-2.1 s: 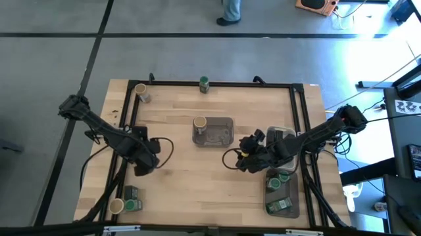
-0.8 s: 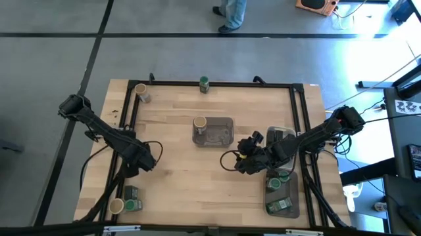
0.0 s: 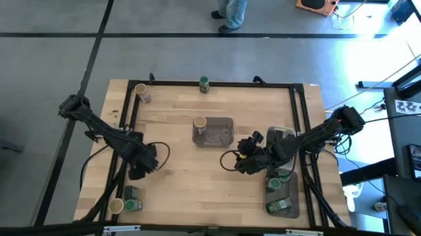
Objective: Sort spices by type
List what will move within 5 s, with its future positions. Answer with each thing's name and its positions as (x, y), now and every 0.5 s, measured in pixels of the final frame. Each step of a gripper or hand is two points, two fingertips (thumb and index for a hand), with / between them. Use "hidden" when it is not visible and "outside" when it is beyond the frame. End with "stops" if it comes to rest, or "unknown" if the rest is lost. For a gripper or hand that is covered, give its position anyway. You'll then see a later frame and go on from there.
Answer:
hand on the left: outside outside outside outside outside (276, 1)/(273, 3) (269, 2)/(266, 4) (248, 5)/(245, 9) (206, 14)/(202, 18) (173, 20)/(168, 26) outside
hand on the right: outside outside outside outside outside (307, 5)/(305, 9) (303, 6)/(299, 10) (301, 7)/(295, 11) outside outside outside
robot's left gripper: (139, 153)/(139, 162) (161, 160)/(160, 169) (180, 167)/(178, 176) (182, 168)/(180, 177) (180, 170)/(178, 180) (183, 167)/(181, 180) (181, 162)/(179, 176) (169, 164)/(169, 178) (163, 168)/(163, 182) (172, 163)/(173, 175) (180, 161)/(182, 173)
robot's right gripper: (233, 152)/(238, 143) (230, 155)/(235, 146) (228, 172)/(231, 161) (228, 174)/(231, 163) (227, 174)/(231, 163) (227, 174)/(231, 163) (227, 174)/(231, 163) (226, 175)/(229, 165) (208, 185)/(209, 169) (190, 184)/(190, 167) (188, 180)/(188, 164)

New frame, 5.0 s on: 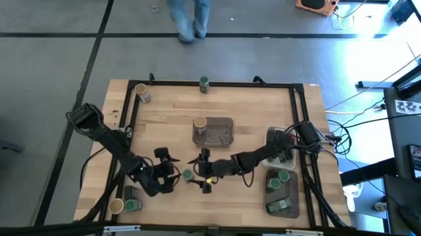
green-capped spice jar: (188, 176) (190, 176) (191, 175) (201, 179) (227, 184) (257, 189) (281, 192) (279, 190) stops
robot's left gripper: (180, 161)/(182, 173) (186, 158)/(188, 170) (186, 157)/(188, 170) (184, 162)/(186, 174) (184, 162)/(186, 174) (185, 160)/(187, 173) (186, 156)/(188, 168) stops
robot's right gripper: (188, 180)/(188, 164) (187, 182)/(187, 166) (184, 180)/(184, 167) (191, 182)/(191, 172) (231, 198)/(231, 186) (263, 201)/(264, 190) (277, 196)/(280, 187) (276, 189)/(280, 181) (273, 187)/(278, 179) stops

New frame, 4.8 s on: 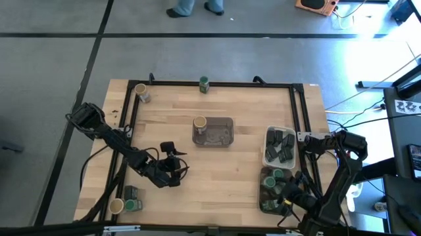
robot's right gripper: (269, 189)/(276, 179) (272, 189)/(279, 178) (274, 188)/(282, 177) (271, 204)/(275, 191) (268, 209)/(270, 195) (268, 213)/(268, 199) (266, 211)/(266, 198) (265, 206)/(266, 193) (264, 208)/(265, 195) stops

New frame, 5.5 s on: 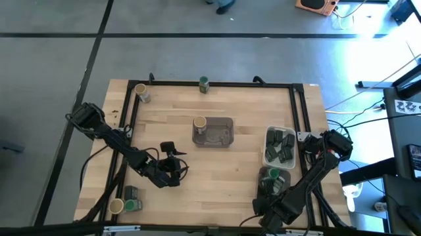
robot's right gripper: (264, 208)/(261, 195) (265, 209)/(264, 195) (279, 197)/(279, 184) (279, 193)/(276, 182) (275, 195)/(271, 184) (273, 194)/(270, 183) (274, 193)/(272, 181) (268, 184)/(264, 173) (267, 182)/(263, 171) (263, 187)/(260, 175) (263, 185)/(261, 176)

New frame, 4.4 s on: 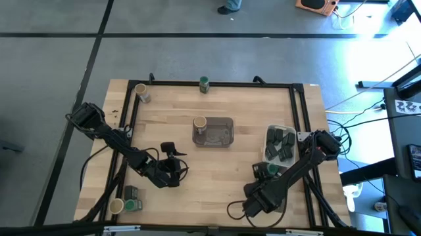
green-capped spice jar: (271, 170) (272, 169) hidden hidden hidden hidden (226, 166) stops
gray plastic tray: (270, 188) (270, 187) (265, 186) (262, 186) stops
robot's right gripper: (264, 187)/(261, 175) (263, 185)/(261, 176) (252, 182)/(252, 172) (232, 177)/(233, 167) (228, 174)/(228, 165) (232, 177)/(232, 162) (251, 177)/(253, 163) (262, 172)/(265, 158) (260, 171)/(263, 158) (258, 171)/(260, 161) (257, 174)/(259, 165)

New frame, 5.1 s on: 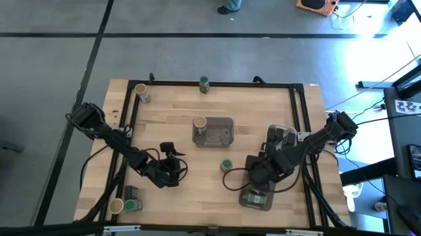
robot's right gripper: (257, 172)/(259, 162) (256, 170)/(257, 161) (253, 172)/(255, 161) (252, 175)/(254, 161) (252, 171)/(253, 162) (248, 172)/(250, 163) (240, 178)/(242, 168) (234, 182)/(235, 172) (232, 180)/(233, 170) (232, 183)/(234, 169) (254, 185)/(256, 170)

